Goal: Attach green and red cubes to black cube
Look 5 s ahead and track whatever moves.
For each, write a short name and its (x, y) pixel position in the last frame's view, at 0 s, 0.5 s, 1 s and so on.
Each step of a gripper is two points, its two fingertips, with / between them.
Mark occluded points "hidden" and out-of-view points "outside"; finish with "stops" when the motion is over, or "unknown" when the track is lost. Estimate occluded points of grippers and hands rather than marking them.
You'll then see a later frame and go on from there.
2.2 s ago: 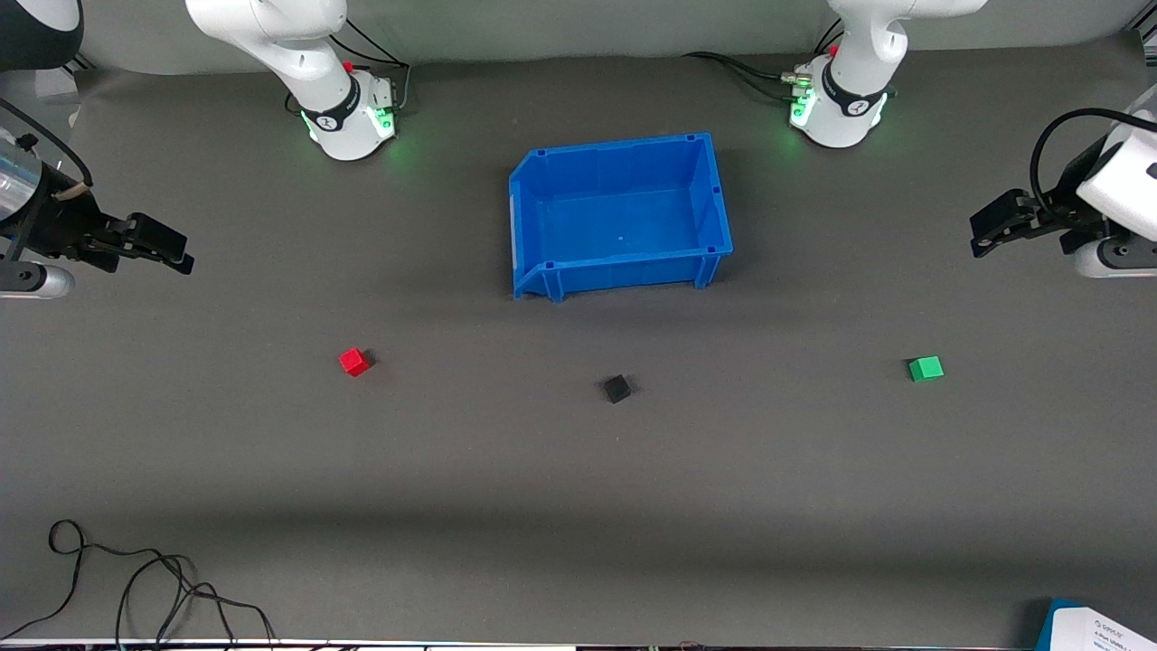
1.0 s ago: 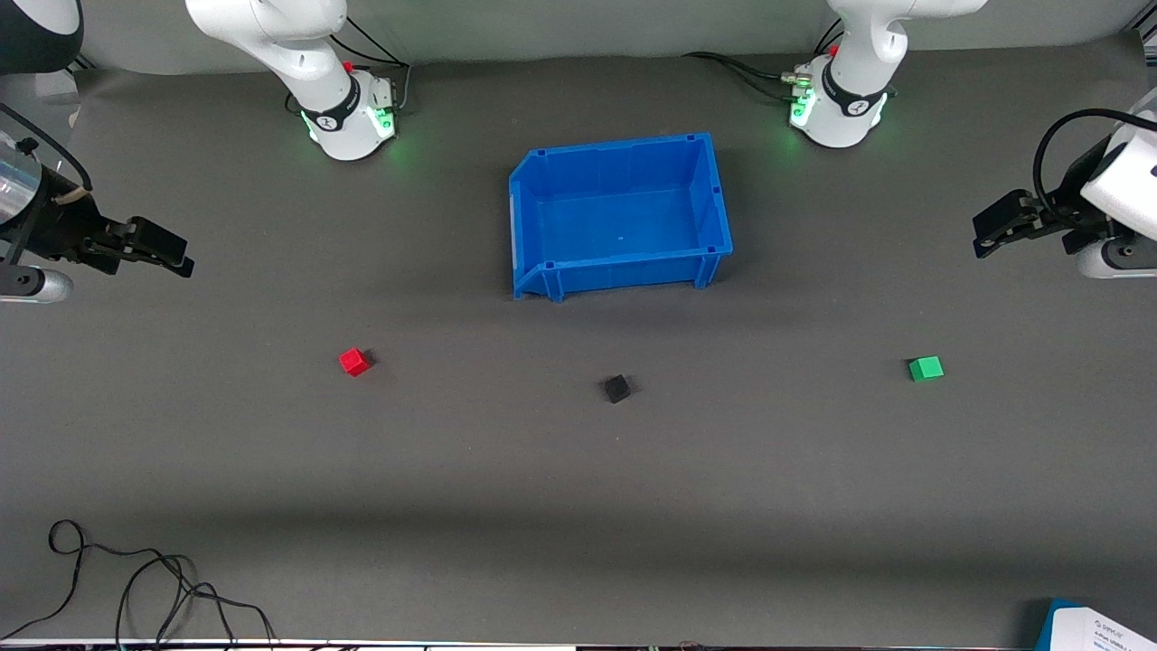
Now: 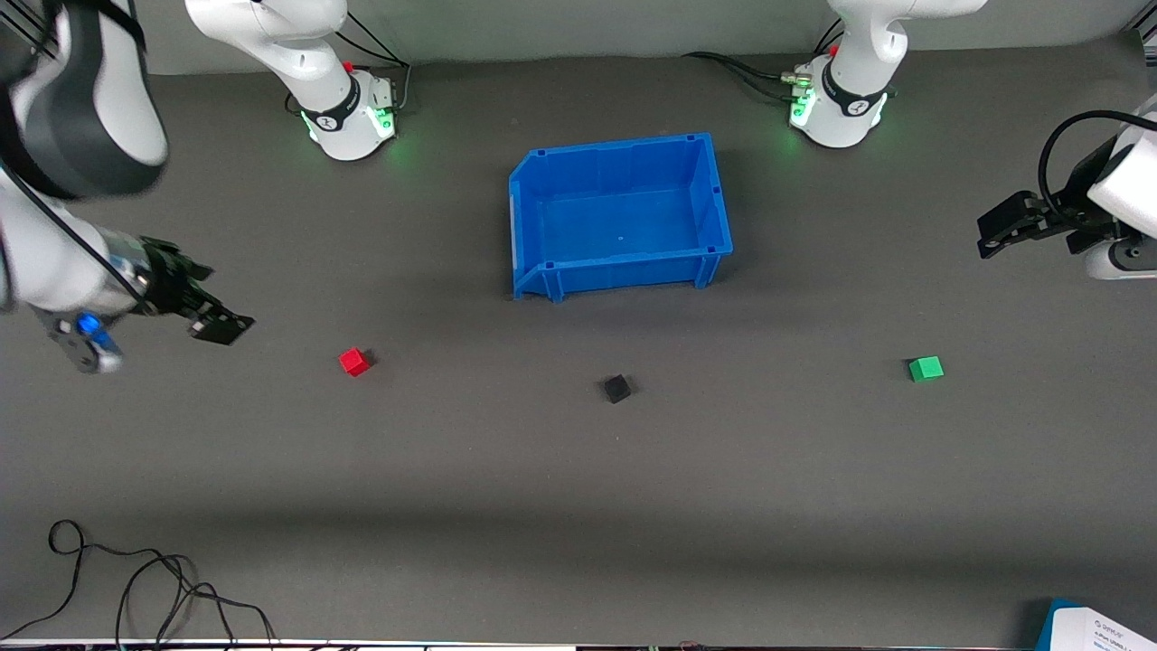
red cube: (354, 362) (354, 362) (354, 362) (354, 362) (354, 362) (356, 363) (368, 376) (380, 389) (437, 408) (475, 431) (521, 435)
green cube: (926, 369) (926, 369) (926, 369) (926, 369) (926, 369) (926, 369) (926, 369) (926, 369) (927, 375) (920, 379) (874, 386)
robot's left gripper: (984, 253)/(1066, 249) (989, 264)/(1060, 238) (1023, 278)/(1062, 226) (1031, 312)/(1049, 249) (1001, 375)/(1000, 316) (989, 378)/(984, 327) (967, 400)/(957, 352) (946, 401)/(934, 355) (934, 394)/(926, 360) (926, 390)/(922, 372) (895, 400)/(892, 381)
robot's right gripper: (211, 276)/(248, 323) (264, 312)/(292, 359) (306, 334)/(328, 376) (340, 346)/(362, 384) (345, 349)/(366, 386) (341, 350)/(360, 382) (342, 356)/(351, 372) (369, 384)/(376, 403) (438, 403)/(442, 423) (471, 426)/(473, 447) (507, 443)/(507, 465)

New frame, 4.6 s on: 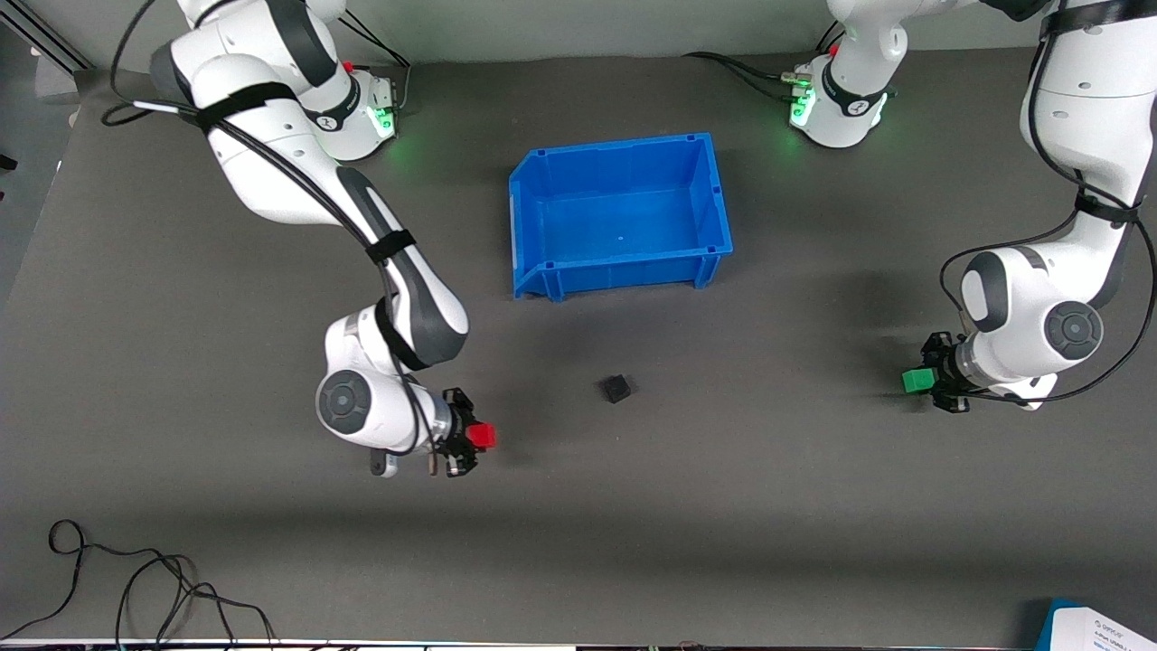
red cube: (481, 436) (531, 435) (579, 433) (586, 420) (592, 406) (601, 398) (614, 397) (627, 394) stops
black cube: (616, 389) (616, 389) (616, 389) (616, 391) (615, 393) (620, 395) (634, 395) (647, 391) stops
green cube: (918, 380) (862, 387) (808, 394) (774, 385) (740, 376) (711, 374) (689, 383) (669, 387) (667, 388) (664, 394) (667, 399)
robot's left gripper: (923, 392)/(919, 373) (885, 404)/(882, 384) (813, 407)/(810, 387) (773, 399)/(769, 379) (743, 385)/(738, 366) (718, 381)/(713, 363) (696, 391)/(691, 373) (676, 395)/(671, 376) (675, 397)/(670, 378) (673, 403)/(668, 383) (668, 412)/(656, 364)
robot's right gripper: (479, 428)/(481, 449) (525, 443)/(524, 464) (579, 426)/(579, 446) (574, 408)/(576, 427) (588, 395)/(591, 414) (592, 392)/(595, 411) (612, 390)/(612, 410) (623, 388)/(623, 407) (622, 388)/(622, 408) (620, 390)/(619, 410) (620, 381)/(619, 418)

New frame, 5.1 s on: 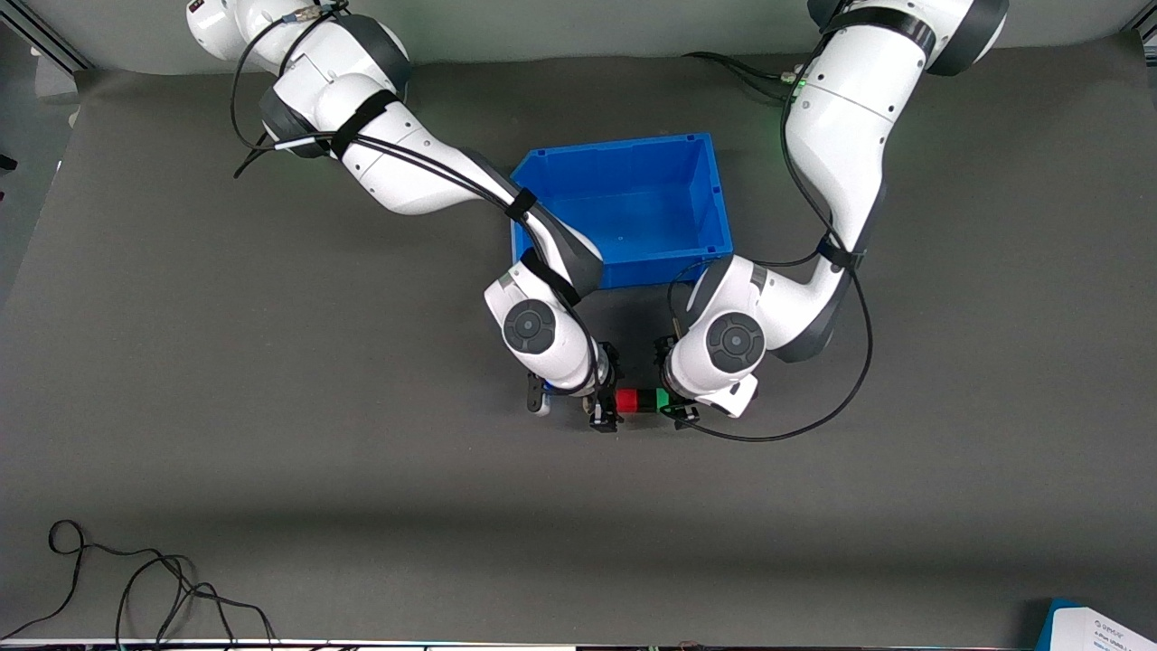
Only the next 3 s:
robot's left gripper: (669, 412)/(657, 365) (723, 435)/(708, 385) (812, 431)/(813, 375) (929, 384)/(952, 324) (1012, 321)/(1053, 263) (1003, 303)/(1071, 273) (1001, 295)/(1087, 293)
robot's right gripper: (620, 380)/(619, 419) (605, 379)/(607, 428) (506, 359)/(521, 411) (382, 331)/(418, 377) (246, 293)/(289, 333) (158, 281)/(212, 303) (101, 241)/(166, 252)

